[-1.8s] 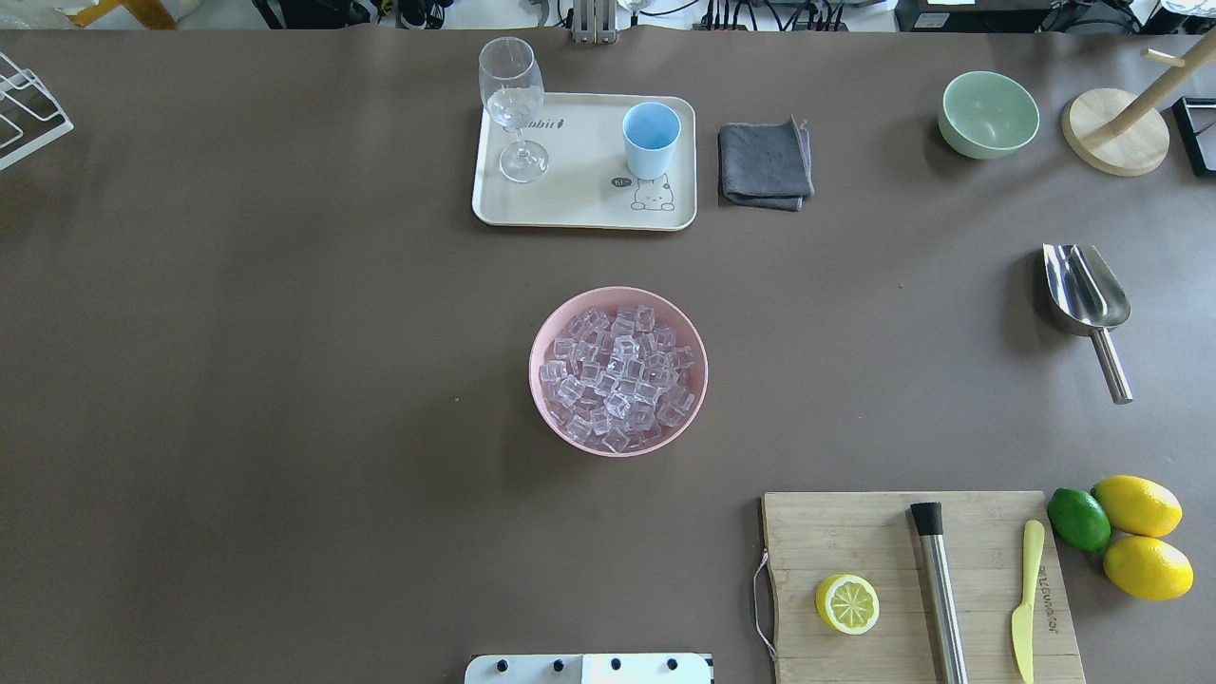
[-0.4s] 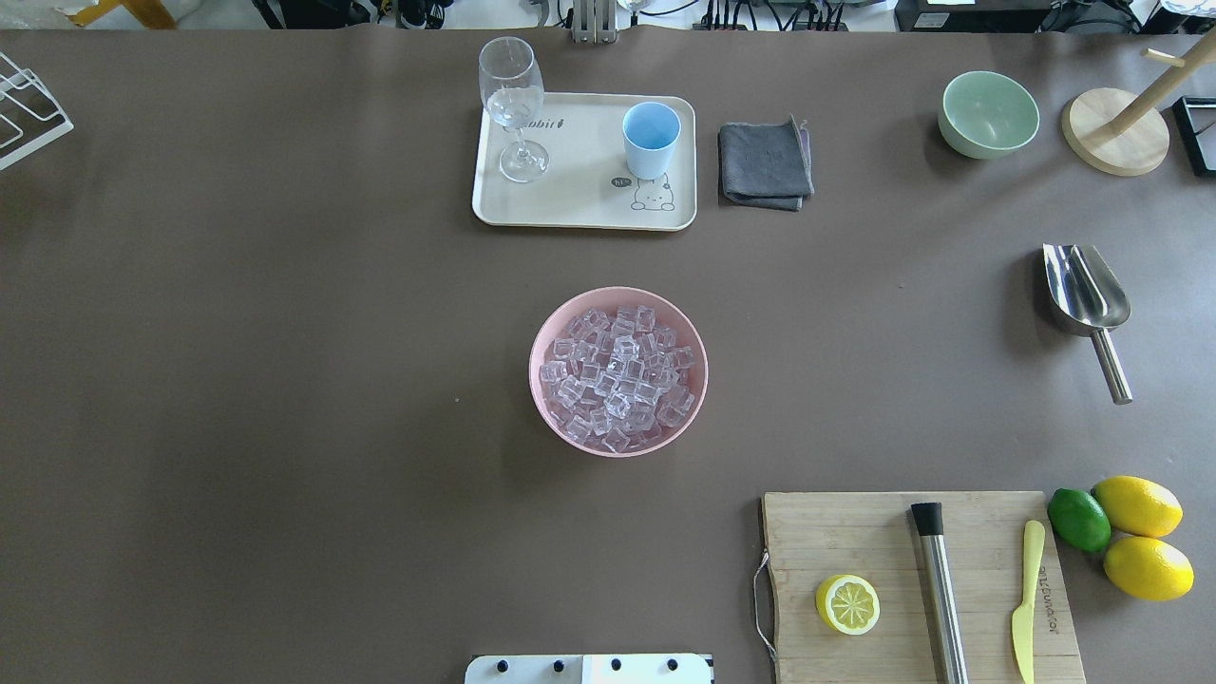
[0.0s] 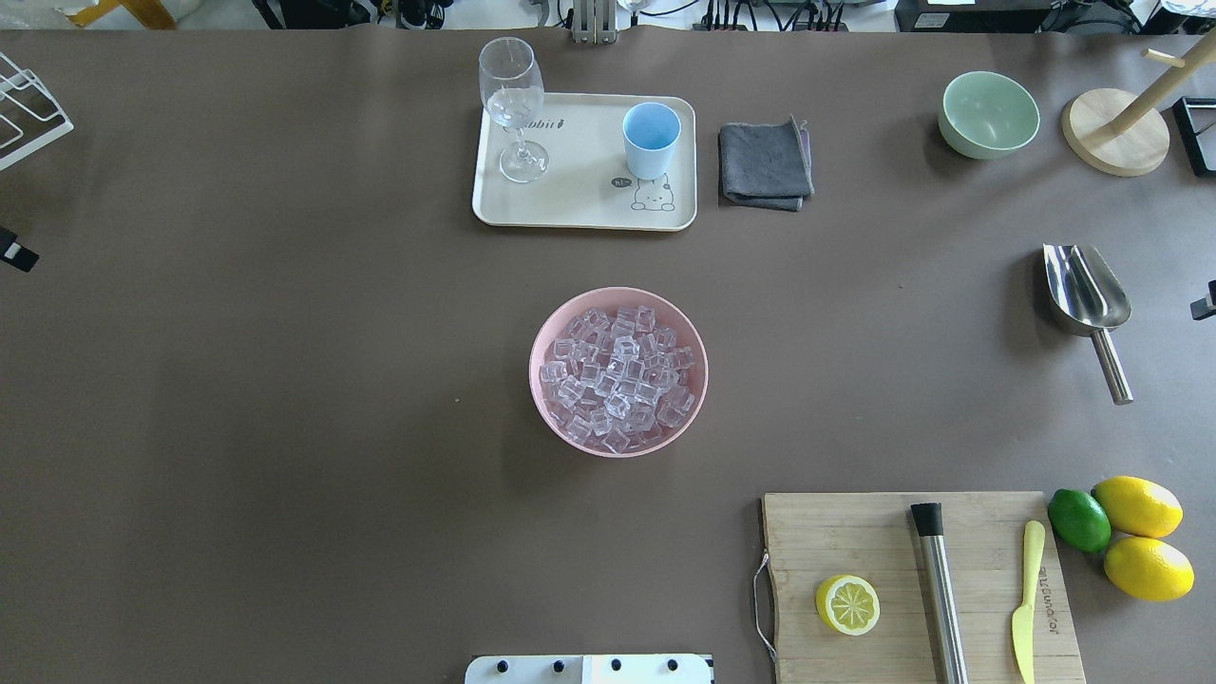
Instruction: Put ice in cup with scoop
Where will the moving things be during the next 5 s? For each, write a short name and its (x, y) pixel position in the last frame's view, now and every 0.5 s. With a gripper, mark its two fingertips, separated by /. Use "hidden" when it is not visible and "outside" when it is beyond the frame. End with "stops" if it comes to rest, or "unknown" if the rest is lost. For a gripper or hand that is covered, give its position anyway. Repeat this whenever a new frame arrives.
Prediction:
metal scoop: (1089, 306) (1089, 306) (1089, 306) (1089, 306) (1089, 306) (1089, 306) (1096, 301) (1105, 292) (1077, 223) (1026, 175) (925, 251)
robot's left gripper: outside/(17, 271) (77, 251)/(125, 281) (206, 275)/(253, 313) (297, 298)/(328, 347) (357, 310)/(371, 370) (433, 323)/(432, 390) (494, 336)/(489, 403) (526, 344)/(520, 411) (531, 343)/(528, 410) (541, 349)/(544, 415) (542, 354)/(544, 420)
robot's right gripper: (1211, 320)/outside (1112, 304)/(1174, 314) (1058, 340)/(1123, 349) (1052, 376)/(1119, 380) (1069, 391)/(1136, 393) (1069, 384)/(1114, 386) (1097, 379)/(1113, 379) (1132, 338)/(1151, 337) (1114, 284)/(1131, 281) (1045, 273)/(1056, 262) (965, 334)/(970, 317)

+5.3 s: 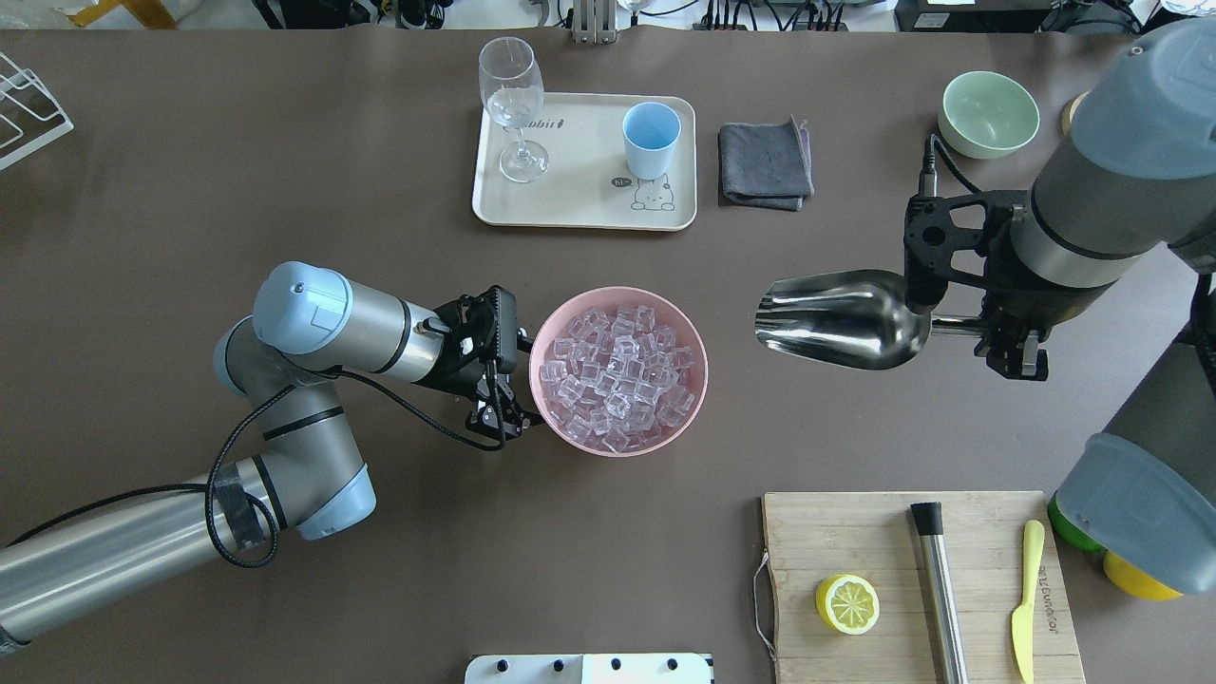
metal scoop: (866, 321) (850, 316) (822, 310) (791, 313) (765, 321) (738, 325) (719, 327) (706, 329) (693, 330) (684, 328) (677, 325)
clear ice cube: (564, 350) (564, 350) (564, 350) (564, 350) (564, 350) hidden hidden hidden hidden (564, 312) (556, 315)
clear ice cube: (589, 334) (589, 334) (589, 334) (589, 334) (589, 334) hidden hidden hidden hidden (585, 295) (579, 294)
clear ice cube: (625, 350) (625, 350) (625, 350) hidden hidden hidden hidden hidden hidden (612, 315) (609, 312)
robot's right gripper: (975, 350)/(974, 330) (985, 328)/(981, 308) (930, 293)/(925, 275) (889, 308)/(884, 290) (862, 322)/(858, 305) (839, 320)/(836, 303) (815, 319)/(813, 303) (799, 325)/(797, 309) (794, 337)/(793, 320) (804, 349)/(805, 333) (796, 354)/(798, 337)

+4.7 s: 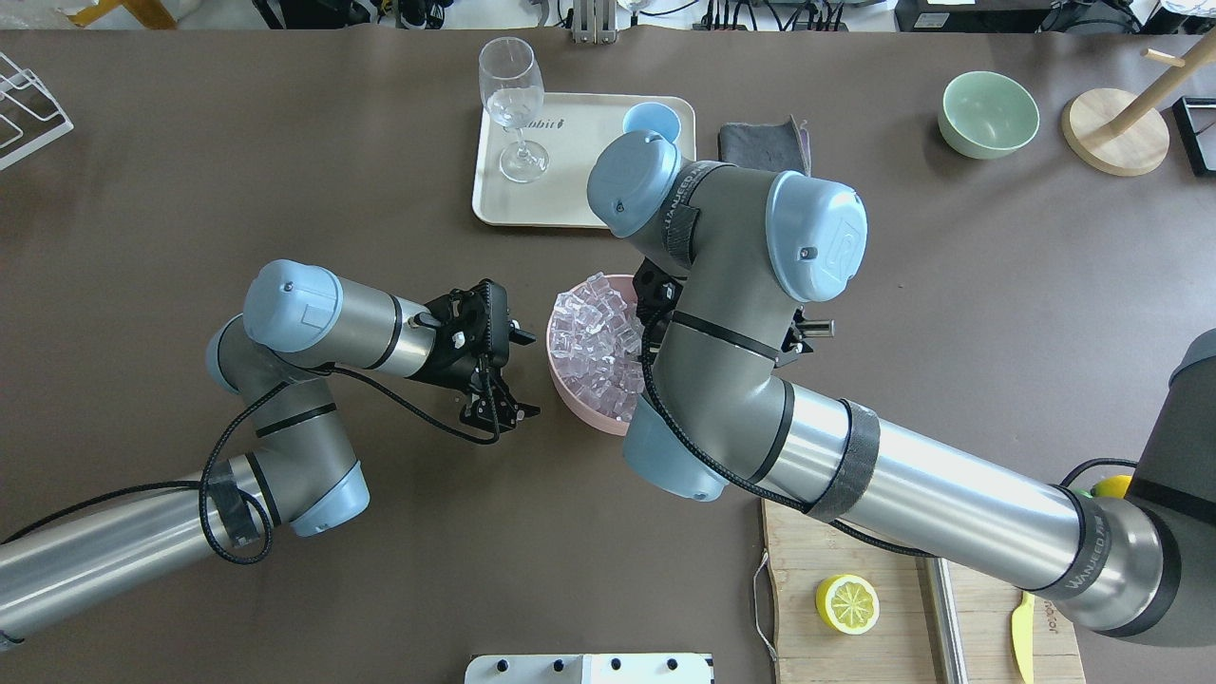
metal scoop: (680, 327) (673, 322) (668, 317) (654, 314) (675, 287) (724, 236) (763, 176) (778, 131) (782, 102) (765, 100) (752, 105)
clear ice cube: (564, 312) (547, 317) (537, 316) stops
clear ice cube: (612, 315) (606, 308) (602, 300) (593, 295) (615, 270) (672, 226) (737, 188) hidden hidden hidden hidden
robot's left gripper: (536, 344)/(539, 411) (534, 345)/(537, 412) (534, 345)/(537, 412) (533, 345)/(536, 412) (532, 346)/(536, 412) (530, 340)/(533, 406) (508, 309)/(516, 375) (428, 258)/(448, 320) (262, 204)/(301, 259) (74, 216)/(127, 255) outside
robot's right gripper: (803, 352)/(804, 335) (780, 353)/(783, 336) (760, 349)/(765, 333) (743, 355)/(749, 339) (755, 364)/(760, 347) (803, 313)/(810, 296) (846, 249)/(856, 236) (853, 222)/(865, 213) (818, 181)/(832, 173) (812, 157)/(825, 148) (817, 171)/(829, 161)

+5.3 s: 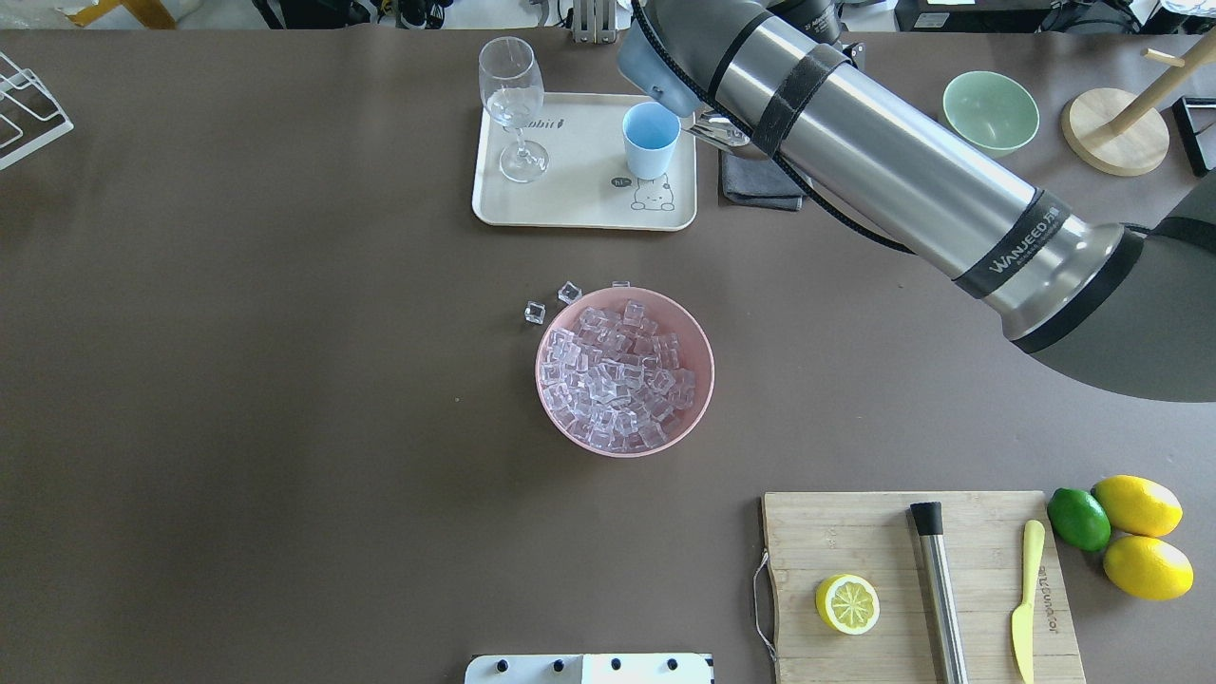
metal scoop: (752, 118) (746, 117) (772, 107) (814, 93) (879, 91) (1015, 138) (1078, 208) (1106, 256) (1096, 275) (1075, 291) (1075, 291)
clear ice cube: (730, 133) (693, 125) hidden hidden hidden hidden hidden hidden hidden hidden hidden
robot's right gripper: (831, 172)/(842, 161) (830, 169)/(840, 158) (818, 159)/(828, 148) (862, 158)/(872, 146) (991, 154)/(1003, 143) (1066, 237)/(1083, 229) (1114, 318)/(1133, 314) (1110, 352)/(1127, 351) (1086, 371)/(1101, 370) (1071, 373)/(1092, 373) (1054, 332)/(1110, 333)

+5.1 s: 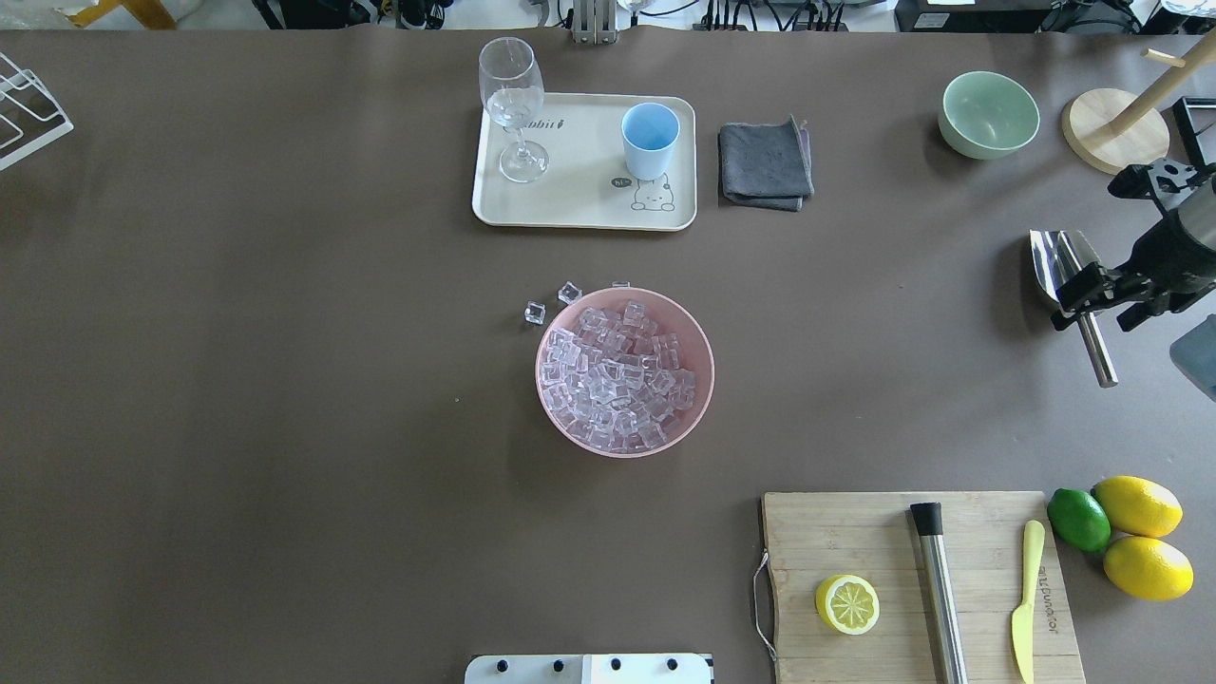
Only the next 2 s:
robot's right gripper: (1067, 308)/(1131, 310) (1177, 227)/outside outside outside outside

